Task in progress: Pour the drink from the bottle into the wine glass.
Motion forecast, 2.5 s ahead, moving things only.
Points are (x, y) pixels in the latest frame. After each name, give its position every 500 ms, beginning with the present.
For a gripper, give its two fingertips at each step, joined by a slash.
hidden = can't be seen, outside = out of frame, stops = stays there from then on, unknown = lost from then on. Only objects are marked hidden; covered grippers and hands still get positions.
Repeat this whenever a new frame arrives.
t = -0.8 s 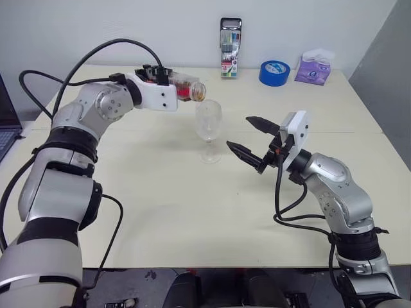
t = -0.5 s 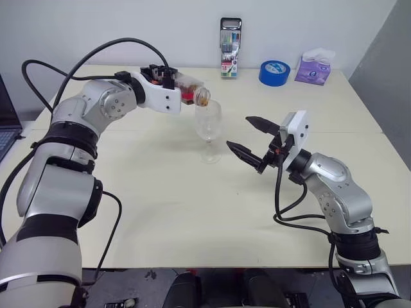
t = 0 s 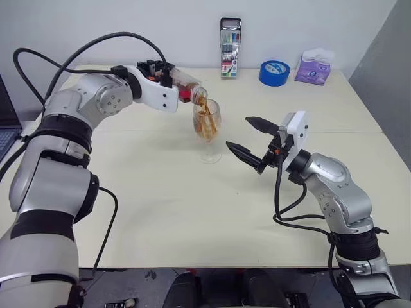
clear plastic bottle with red label: (173, 80) (172, 77) (171, 72) (170, 68) (139, 63) (122, 118)
left gripper: (173, 66)/(163, 87) (172, 63)/(162, 84) (171, 57)/(161, 78) (171, 54)/(165, 77) (130, 66)/(150, 76) (112, 124)/(139, 122)
right gripper: (225, 142)/(245, 118) (225, 142)/(244, 118) (224, 142)/(243, 118) (224, 143)/(242, 119) (222, 164)/(236, 134) (223, 178)/(235, 146)

